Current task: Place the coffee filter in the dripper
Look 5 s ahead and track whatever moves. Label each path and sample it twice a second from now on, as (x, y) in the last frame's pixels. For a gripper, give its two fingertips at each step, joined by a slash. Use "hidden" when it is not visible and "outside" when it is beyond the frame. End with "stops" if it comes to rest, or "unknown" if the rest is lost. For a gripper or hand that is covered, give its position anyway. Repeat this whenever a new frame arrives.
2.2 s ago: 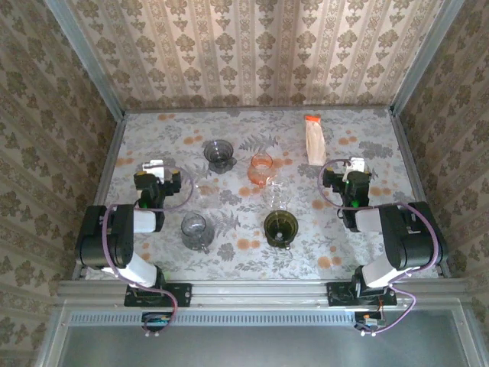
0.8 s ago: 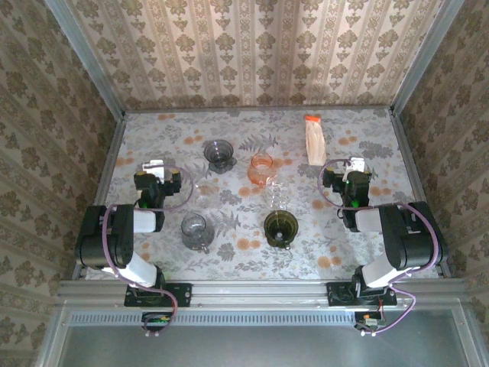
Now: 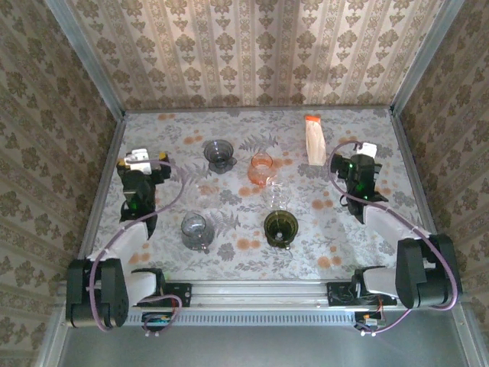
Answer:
grey glass carafe: (197, 232) (197, 232) (197, 232) (197, 232) (197, 232) (197, 232) (215, 232) (231, 233) (245, 236) stops
robot's left gripper: (130, 158)/(159, 154) (122, 147)/(141, 133) (137, 143)/(146, 127) (132, 147)/(142, 133) (142, 158)/(154, 144) (145, 162)/(159, 149) (157, 163)/(172, 152) (174, 167)/(191, 161) (185, 170)/(203, 165) (186, 177)/(204, 171) (186, 177)/(204, 171)
robot's right gripper: (340, 155)/(367, 162) (345, 156)/(367, 172) (273, 170)/(297, 168) (216, 246)/(235, 228) (195, 256)/(209, 240) (203, 248)/(209, 242) (226, 248)/(229, 245) (253, 250)/(257, 245) (251, 252)/(266, 239) (285, 248)/(304, 242) (280, 245)/(297, 240)

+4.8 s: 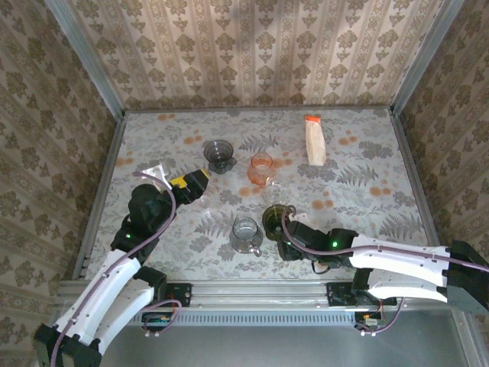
olive green dripper: (279, 223) (280, 222) (281, 221) (281, 221) (281, 219) (280, 218) (282, 209) (248, 220) (245, 222) stops
robot's right gripper: (283, 246)/(301, 241) (275, 241)/(295, 236) (273, 236)/(297, 232) (273, 235)/(293, 234) (280, 235)/(289, 233) (283, 234)/(286, 233) (289, 227)/(292, 226) (259, 236)/(261, 234) (254, 237)/(256, 236) (246, 240)/(265, 227) (265, 213)/(287, 205)

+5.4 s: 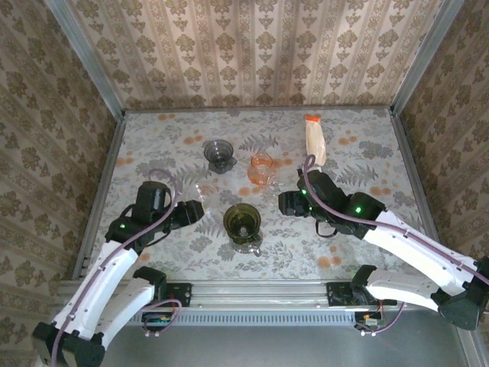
white paper coffee filter: hidden hidden hidden hidden hidden hidden hidden hidden hidden (313, 142) (304, 156)
robot's left gripper: (193, 212)/(202, 209) (214, 227)/(222, 228) (199, 222)/(214, 222) (183, 183)/(206, 176) (195, 178)/(212, 172) stops
robot's right gripper: (283, 199)/(306, 197) (286, 200)/(308, 199) (287, 202)/(309, 200) (299, 163)/(315, 165) (308, 138)/(313, 138) (313, 130)/(317, 131) (313, 132)/(317, 132) (315, 132)/(315, 132) (316, 128)/(316, 128) (322, 131)/(323, 131) (314, 146)/(314, 146)

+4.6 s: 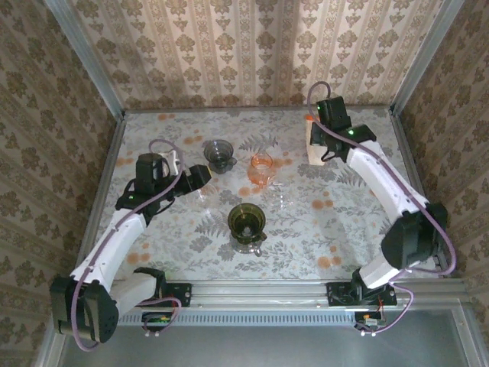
white paper coffee filter: (313, 142) (299, 166) (277, 209) (260, 227) (250, 226) (247, 222) (252, 218) (253, 217) (251, 217) stops
robot's left gripper: (196, 179)/(210, 173) (193, 180)/(208, 174) (191, 186)/(206, 180) (193, 186)/(207, 180) (194, 186)/(208, 181) (207, 192)/(221, 192) (216, 198)/(230, 205) (235, 208)/(246, 219) (236, 211)/(242, 217) (234, 208)/(240, 212) (234, 209)/(240, 212)
robot's right gripper: (324, 132)/(325, 132) (306, 158)/(306, 158) (278, 202)/(278, 202) (262, 212)/(262, 212) (252, 209)/(252, 209) (255, 206)/(256, 205) (256, 202)/(256, 202) (256, 201)/(256, 201) (255, 201)/(258, 201) (259, 202)/(272, 198) (256, 206)/(264, 204)

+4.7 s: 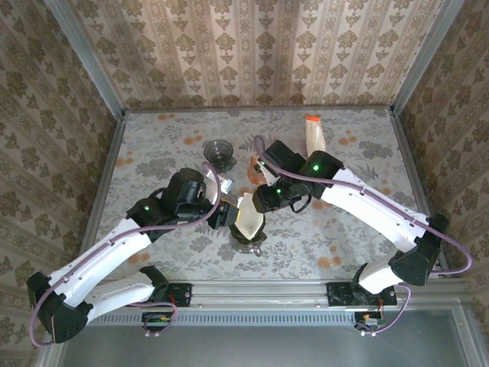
robot's left gripper: (234, 208)/(240, 212) (234, 209)/(240, 212) (233, 208)/(240, 212) (227, 204)/(238, 210) (225, 213)/(233, 217) (224, 219)/(230, 222) (224, 219)/(229, 222) (224, 219)/(229, 222) (224, 219)/(230, 221) (222, 217)/(232, 223) (220, 215)/(233, 222)
robot's right gripper: (258, 206)/(269, 202) (256, 209)/(263, 206) (259, 209)/(259, 209) (259, 210)/(259, 210) (258, 210)/(259, 210) (258, 210)/(259, 209) (251, 212)/(268, 203) (248, 213)/(266, 205) (248, 221)/(266, 213) (248, 223)/(265, 216) (247, 225)/(265, 217)

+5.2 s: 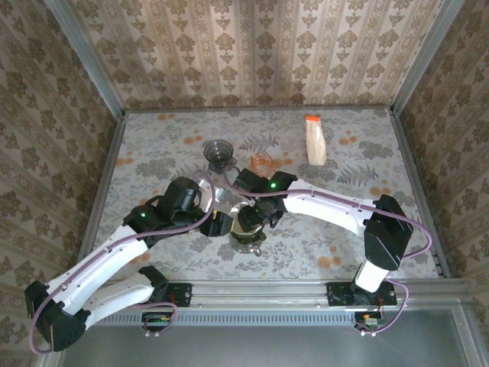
robot's left gripper: (221, 216)/(233, 223) (222, 218)/(232, 223) (222, 218)/(232, 223) (222, 219)/(232, 223) (222, 219)/(232, 224) (221, 219)/(232, 223) (221, 217)/(232, 222) (219, 208)/(232, 214) (196, 197)/(212, 200) (188, 212)/(203, 209) (193, 227)/(205, 223)
robot's right gripper: (247, 225)/(265, 217) (246, 224)/(264, 216) (247, 213)/(265, 205) (257, 218)/(275, 211) (257, 218)/(275, 211) (260, 214)/(274, 209) (258, 215)/(276, 208) (259, 206)/(278, 199) (277, 200)/(300, 194) (286, 231)/(306, 226) (269, 253)/(283, 243)

